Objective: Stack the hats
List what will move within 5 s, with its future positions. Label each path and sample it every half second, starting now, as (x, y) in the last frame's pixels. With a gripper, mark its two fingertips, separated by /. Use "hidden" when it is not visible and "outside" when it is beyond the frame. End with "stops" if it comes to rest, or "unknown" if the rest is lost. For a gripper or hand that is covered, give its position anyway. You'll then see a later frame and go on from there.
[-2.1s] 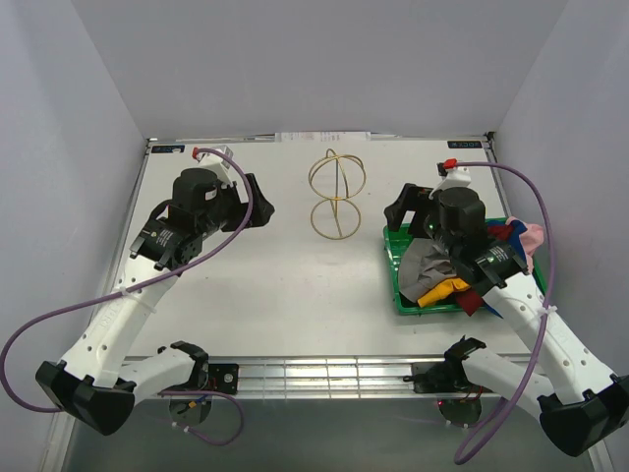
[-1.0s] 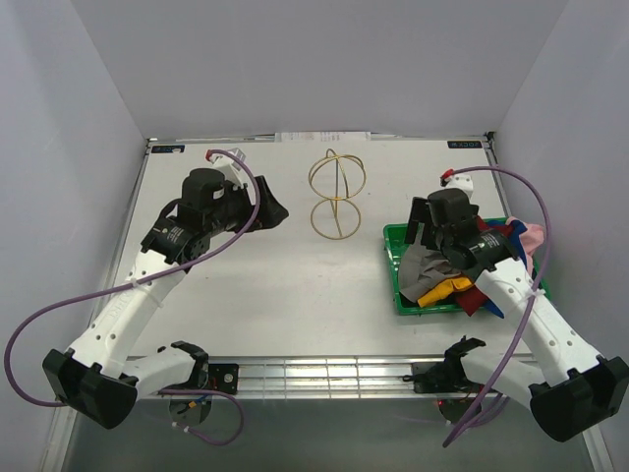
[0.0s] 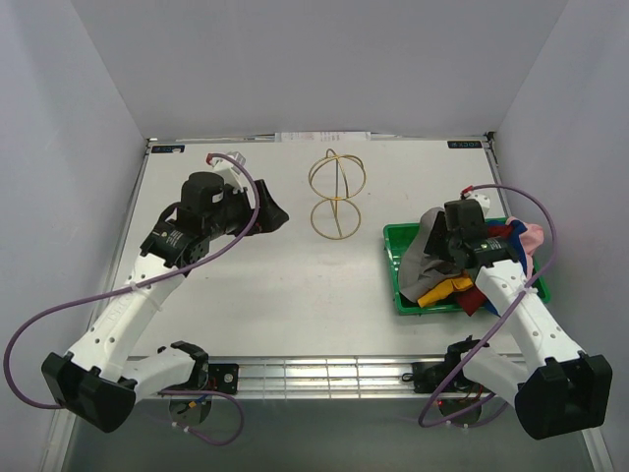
grey bucket hat: (432, 256) (431, 253) (413, 182) (378, 151) (338, 159) (331, 179) (335, 194) stops
robot's left gripper: (259, 219)/(287, 215) (258, 219)/(285, 216) (258, 220)/(285, 217) (256, 220)/(284, 216) (251, 212)/(280, 208) (255, 208)/(284, 202) (271, 205)/(294, 196) (279, 195)/(297, 189) (289, 194)/(306, 189) (284, 198)/(303, 195) (283, 206)/(302, 203)
robot's right gripper: (434, 246)/(458, 254) (443, 242)/(443, 242) (429, 171)/(429, 171) (396, 124)/(396, 124) (349, 135)/(349, 135) (327, 152)/(330, 151) (323, 148)/(340, 146) (360, 164)/(379, 162) (423, 222)/(443, 225) (456, 259)/(480, 268) (460, 274)/(479, 282)

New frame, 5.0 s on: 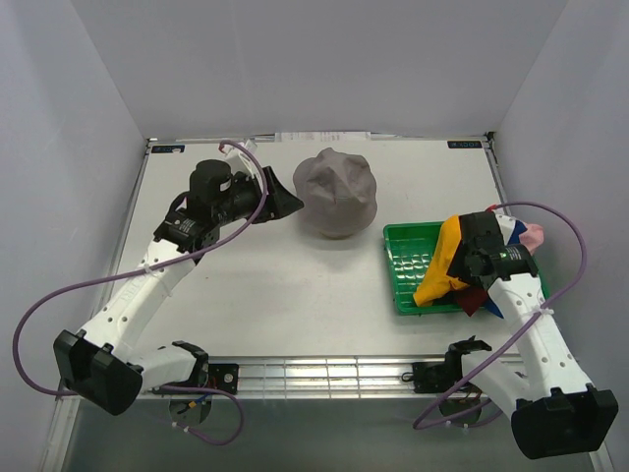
yellow bucket hat: (452, 261) (445, 252) (417, 185) (385, 138) (360, 143) (352, 139) (349, 146) (351, 146) (349, 145) (342, 156) (331, 163)
robot's left gripper: (284, 206)/(302, 203) (284, 212)/(300, 209) (284, 207)/(298, 203) (287, 188)/(309, 178) (309, 151)/(321, 132) (324, 162)/(325, 136) (336, 157)/(333, 133) (341, 143)/(341, 143) (333, 144)/(333, 144) (321, 156)/(321, 156) (304, 165)/(304, 165)
robot's right gripper: (460, 274)/(479, 282) (463, 256)/(463, 256) (438, 154)/(438, 154) (400, 102)/(400, 102) (372, 108)/(372, 108) (365, 102)/(365, 102) (359, 112)/(359, 112) (364, 121)/(364, 121) (346, 133)/(346, 133) (344, 136)/(344, 136) (339, 134)/(343, 133)

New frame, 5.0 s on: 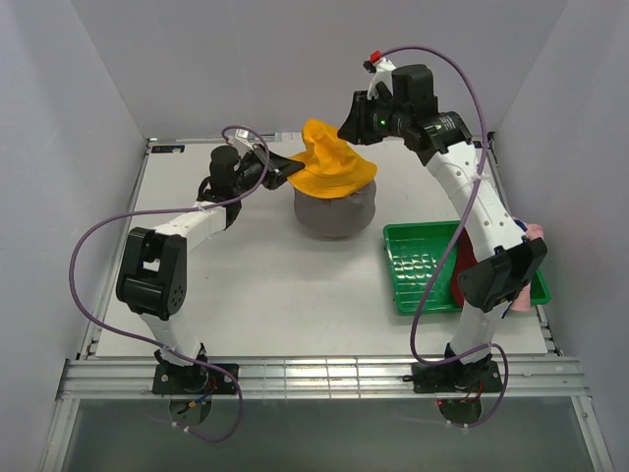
yellow bucket hat: (331, 163) (329, 165) (329, 166) (329, 166) (329, 167) (328, 167) (331, 172) (333, 177) (332, 185) stops
robot's left gripper: (304, 165)/(304, 165) (304, 172)/(304, 172) (304, 176)/(304, 176) (304, 176)/(304, 176) (304, 176)/(304, 176) (303, 178)/(303, 178) (303, 180)/(303, 180) (302, 183)/(302, 183) (301, 191)/(301, 191) (297, 197)/(297, 197) (297, 197)/(297, 197)
robot's right gripper: (339, 134)/(343, 133) (370, 173)/(385, 176) (370, 175)/(382, 184) (366, 167)/(373, 177) (365, 173)/(370, 181) (365, 173)/(367, 175) (369, 181)/(369, 181) (371, 200)/(371, 200) (371, 208)/(371, 208) stops

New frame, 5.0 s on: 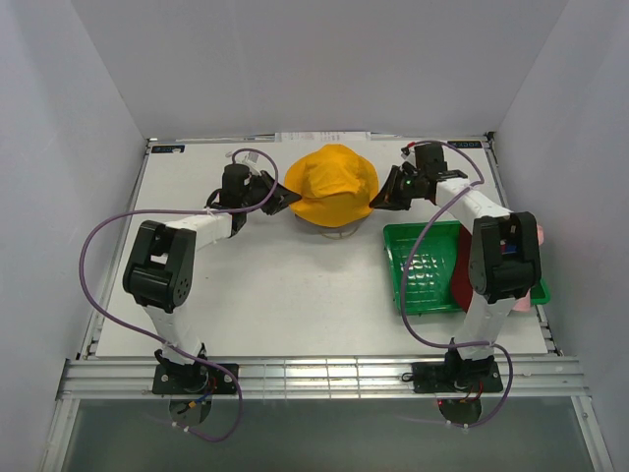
yellow bucket hat: (331, 186) (333, 184) (329, 186) (329, 187) (329, 187) (328, 187) (328, 187) (329, 186) (320, 194) (312, 206) (312, 206)
robot's left gripper: (297, 197)/(297, 197) (285, 209)/(298, 197) (270, 199)/(287, 185) (275, 170)/(290, 156) (283, 182)/(294, 172) (286, 195)/(287, 195) (261, 193)/(271, 180) (269, 189)/(278, 175) (268, 191)/(278, 177) (266, 197)/(275, 184) (269, 196)/(271, 191)
robot's right gripper: (373, 206)/(373, 206) (378, 201)/(378, 201) (379, 184)/(389, 187) (367, 170)/(385, 174) (344, 171)/(364, 173) (352, 170)/(358, 171) (349, 166)/(358, 166) (334, 147)/(356, 145) (314, 155)/(332, 151) (301, 166)/(315, 159) (328, 157)/(348, 158)

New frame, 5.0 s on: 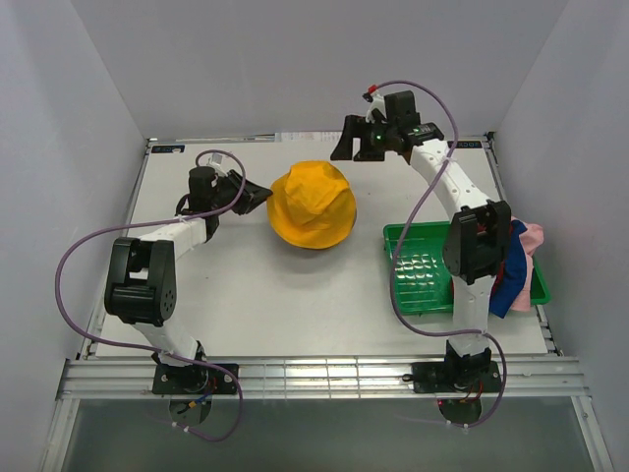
robot's left gripper: (269, 195)/(271, 192) (270, 196)/(270, 196) (270, 200)/(270, 200) (269, 200)/(269, 200) (269, 202)/(269, 202) (269, 204)/(269, 204) (269, 205)/(269, 205) (271, 209)/(271, 209) (271, 207)/(271, 207) (257, 209)/(269, 198) (249, 181)/(264, 170)
robot's right gripper: (332, 158)/(352, 159) (356, 204)/(373, 211) (355, 210)/(365, 219) (354, 203)/(361, 215) (349, 204)/(355, 216) (349, 198)/(353, 207) (351, 206)/(351, 206) (353, 206)/(353, 206) (354, 205)/(354, 205) (358, 207)/(363, 210) (380, 184)/(394, 189)

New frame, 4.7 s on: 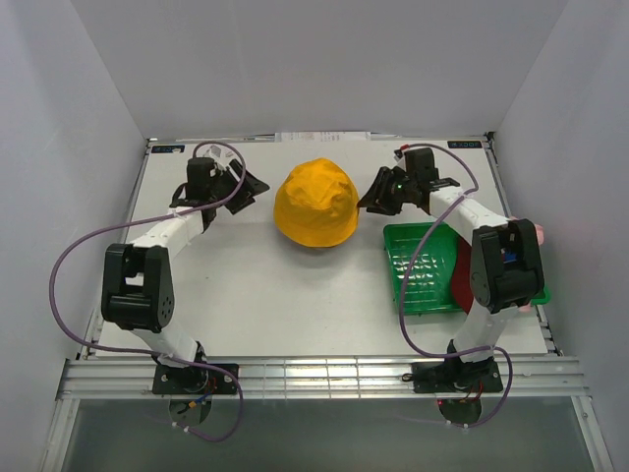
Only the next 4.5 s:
dark red bucket hat: (479, 264) (479, 264) (479, 264) (479, 264) (476, 263) (453, 208) (417, 163) (383, 150) (364, 150) (359, 150)
robot's left gripper: (254, 198)/(267, 186) (250, 177)/(264, 166) (267, 183)/(279, 174) (272, 192)/(283, 183) (273, 196)/(284, 188) (273, 193)/(284, 184) (291, 180)/(298, 168) (326, 161)/(329, 143) (332, 154)/(331, 133) (331, 164)/(330, 142)
robot's right gripper: (359, 204)/(366, 209) (406, 184)/(425, 190) (459, 245)/(484, 256) (479, 260)/(506, 270) (486, 263)/(488, 263) (462, 199)/(462, 199) (428, 138)/(428, 138) (391, 118)/(391, 118) (368, 124)/(368, 124) (368, 121)/(368, 121)

